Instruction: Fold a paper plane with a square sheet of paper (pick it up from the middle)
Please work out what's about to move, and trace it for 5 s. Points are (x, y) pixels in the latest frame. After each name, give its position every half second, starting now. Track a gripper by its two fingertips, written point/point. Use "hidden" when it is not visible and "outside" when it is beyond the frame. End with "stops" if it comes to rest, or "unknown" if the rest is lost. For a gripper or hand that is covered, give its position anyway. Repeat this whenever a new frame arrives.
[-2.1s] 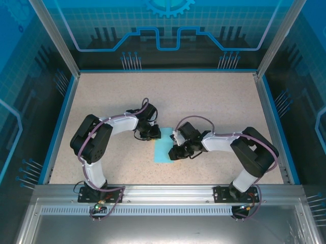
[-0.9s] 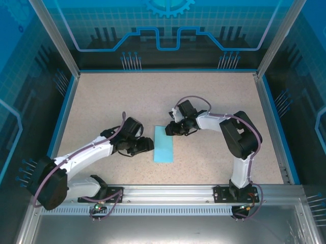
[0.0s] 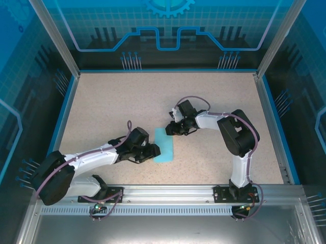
robot's left gripper: (151, 157)/(159, 154) (152, 158)/(159, 155) (154, 158)/(157, 157) (155, 156)/(155, 156) (158, 153)/(158, 153) (161, 152)/(161, 152) (166, 148)/(166, 148) (168, 147)/(168, 147) (170, 146)/(170, 146) stops
robot's right gripper: (166, 134)/(169, 134) (167, 133)/(169, 133) (167, 133)/(169, 133) (167, 133)/(169, 133) (168, 132)/(170, 132) (170, 136)/(173, 136) (170, 138)/(173, 138) (172, 139)/(175, 139) (177, 146)/(180, 146) (176, 151)/(179, 151) (174, 152)/(177, 152)

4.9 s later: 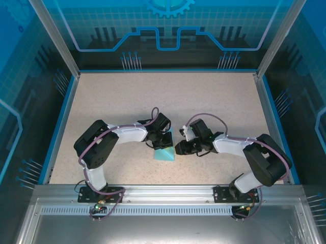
robot's left gripper: (170, 146)/(170, 146) (170, 146)/(170, 146) (169, 146)/(170, 146) (170, 146)/(170, 146) (170, 146)/(171, 146) (170, 146)/(171, 146) (170, 146)/(170, 146) (170, 146)/(170, 146) (169, 146)/(171, 146) (165, 144)/(170, 143) (161, 139)/(166, 137)
robot's right gripper: (175, 151)/(178, 151) (174, 152)/(177, 152) (174, 152)/(177, 152) (174, 152)/(177, 152) (174, 152)/(177, 152) (174, 152)/(177, 152) (172, 153)/(174, 153) (170, 154)/(172, 154) stops

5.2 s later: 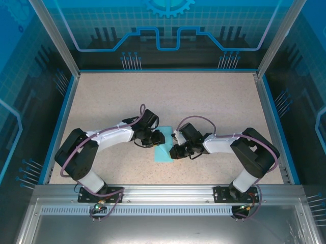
robot's left gripper: (159, 144)/(163, 143) (163, 146)/(166, 145) (162, 148)/(164, 147) (160, 148)/(163, 148) (160, 148)/(163, 148) (160, 148)/(163, 148) (160, 148)/(163, 147) (155, 143)/(158, 142) (153, 131)/(156, 131) (163, 150)/(165, 149) (164, 152)/(166, 151)

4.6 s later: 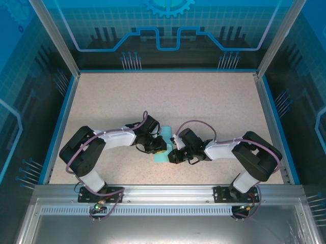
robot's left gripper: (164, 151)/(166, 151) (163, 152)/(165, 151) (158, 146)/(160, 146) (157, 146)/(159, 145) (156, 144)/(158, 143) (156, 144)/(158, 143) (156, 144)/(158, 143) (156, 144)/(158, 143) (155, 143)/(158, 143) (152, 138)/(158, 136) (147, 138)/(155, 136)
robot's right gripper: (169, 159)/(170, 159) (169, 159)/(170, 159) (169, 160)/(170, 159) (170, 160)/(172, 160) (165, 149)/(167, 149) (168, 147)/(170, 147) (170, 142)/(171, 142) (167, 141)/(169, 141) (170, 141)/(171, 141) (172, 142)/(173, 141) (169, 147)/(174, 144)

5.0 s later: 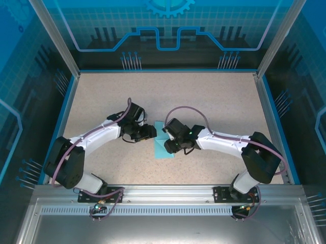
light blue folded paper: (164, 140) (164, 140) (164, 140) (164, 140) (164, 140) (164, 140) (164, 141) (164, 139) (165, 133) (166, 129) (165, 127)
robot's left gripper: (147, 138)/(155, 136) (146, 143)/(154, 140) (154, 146)/(161, 142) (158, 146)/(164, 144) (157, 147)/(164, 144) (159, 146)/(164, 144) (161, 143)/(164, 142) (162, 142)/(162, 142) (165, 133)/(166, 132) (164, 128)/(165, 128) (162, 128)/(163, 127)
robot's right gripper: (169, 147)/(174, 144) (167, 152)/(173, 148) (171, 152)/(175, 150) (172, 153)/(176, 152) (173, 153)/(176, 152) (173, 153)/(176, 152) (173, 153)/(176, 152) (175, 149)/(181, 148) (173, 140)/(180, 143) (173, 132)/(177, 137) (173, 129)/(175, 133)

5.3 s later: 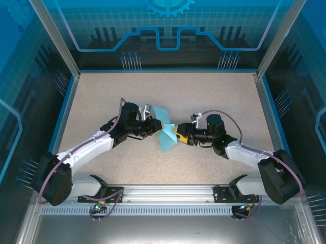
light blue folded paper: (165, 128) (167, 125) (167, 124) (167, 125) (167, 125) (168, 125) (181, 123) (180, 127) (178, 136) (175, 140) (176, 141)
robot's left gripper: (163, 127)/(164, 127) (164, 125)/(165, 124) (164, 125)/(165, 125) (163, 125)/(165, 124) (162, 126)/(164, 124) (160, 128)/(165, 125) (154, 129)/(162, 125) (145, 128)/(154, 123) (132, 125)/(142, 119) (134, 127)/(143, 121) (140, 125)/(149, 119)
robot's right gripper: (174, 131)/(177, 136) (172, 125)/(174, 132) (173, 125)/(174, 131) (173, 127)/(174, 130) (173, 128)/(174, 130) (175, 128)/(175, 129) (185, 129)/(185, 129) (192, 131)/(192, 131) (180, 145)/(181, 144) (171, 152)/(175, 149) (171, 149)/(178, 145)

